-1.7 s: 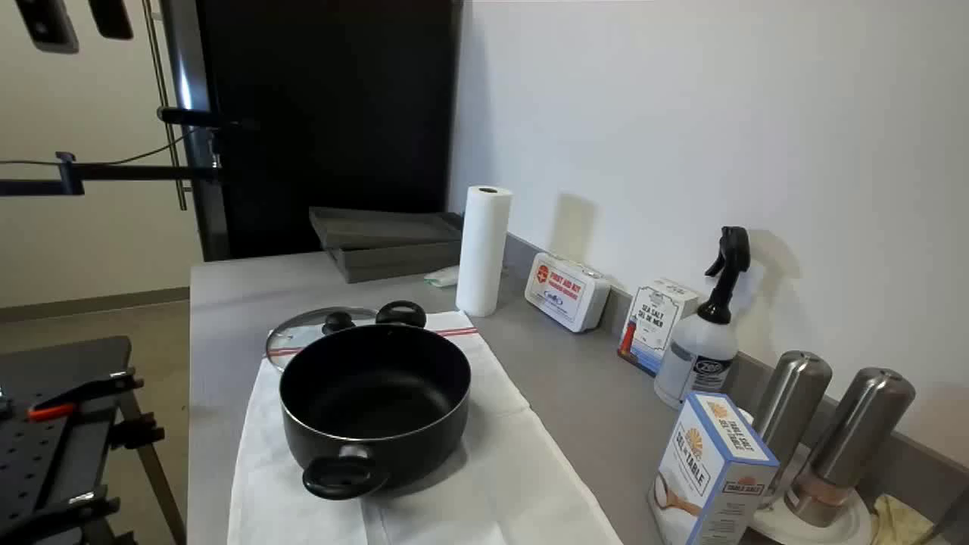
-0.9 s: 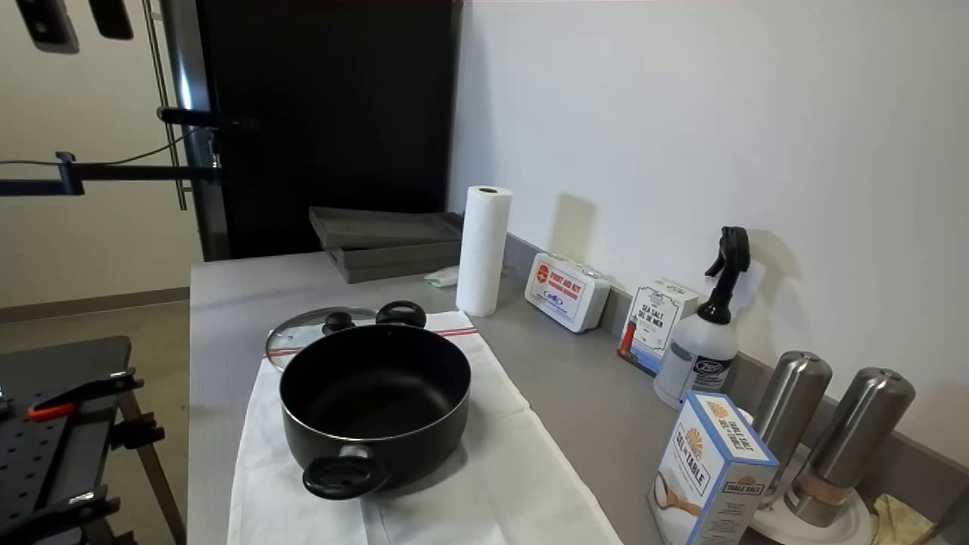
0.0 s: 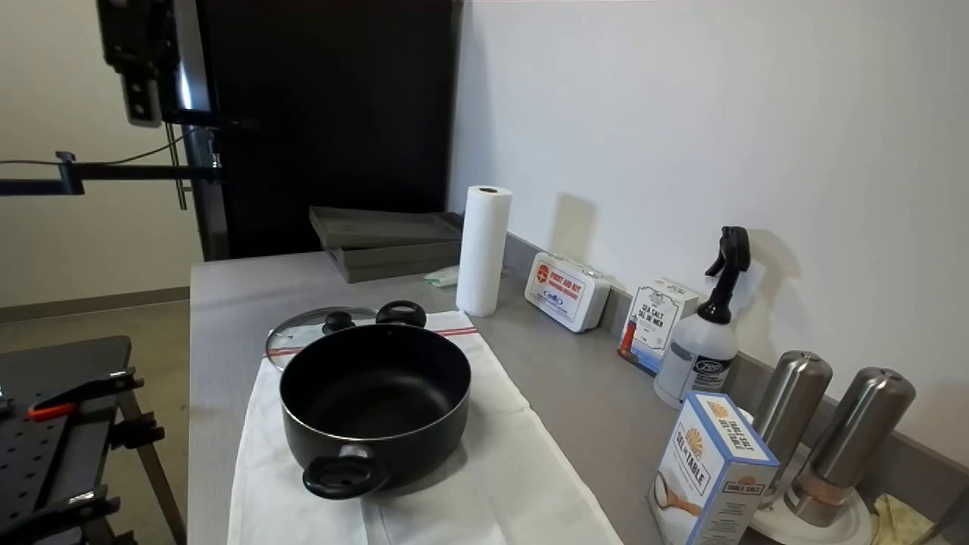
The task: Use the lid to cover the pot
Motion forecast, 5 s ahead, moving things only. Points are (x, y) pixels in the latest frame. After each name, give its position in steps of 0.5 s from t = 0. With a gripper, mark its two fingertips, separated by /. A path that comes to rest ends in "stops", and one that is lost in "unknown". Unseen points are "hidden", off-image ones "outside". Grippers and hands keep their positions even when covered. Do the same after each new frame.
glass lid with black knob: (338, 341) (338, 341) (338, 341) (338, 341) (338, 341) (338, 341) (338, 341) (338, 341) (338, 341) (333, 334) (321, 317)
gripper: (147, 128)/(169, 115) (244, 198)/(232, 185) (298, 241)/(274, 231) (322, 269)/(294, 258) (335, 286)/(306, 274) (340, 305)/(312, 291) (349, 320)/(320, 305) (351, 329)/(323, 314) (346, 330)/(330, 321) (344, 326)/(327, 318) (328, 302)/(310, 295)

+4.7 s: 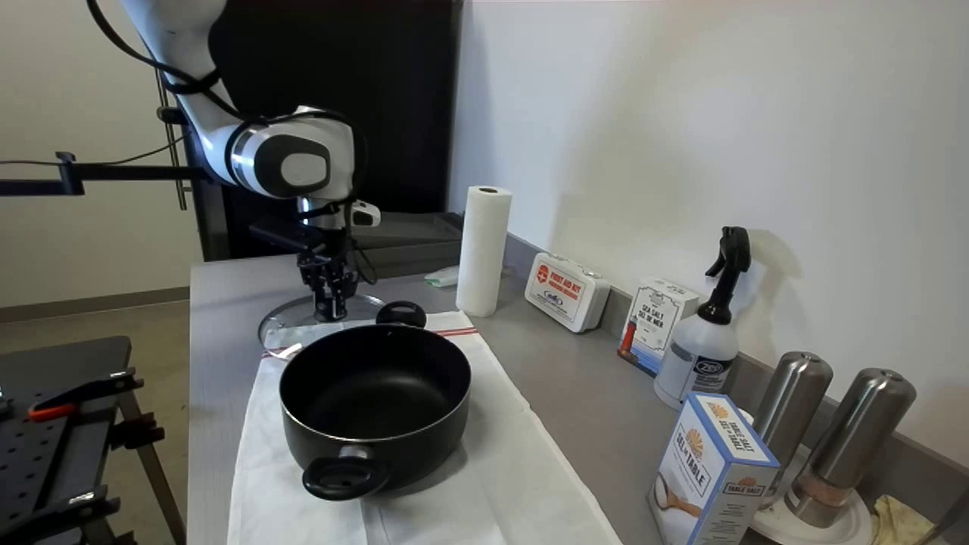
glass lid with black knob: (330, 329) (314, 307) (297, 286) (319, 275) (348, 291) (360, 315) (358, 335) (359, 346) (371, 356) (387, 364) (386, 369)
gripper: (339, 316)/(322, 309) (318, 290)/(299, 283) (307, 270)/(288, 264) (331, 257)/(312, 252) (360, 271)/(343, 264) (370, 294)/(355, 284) (367, 314)/(354, 301) (367, 326)/(355, 312) (379, 336)/(368, 322) (395, 346)/(383, 331) (396, 351)/(385, 336)

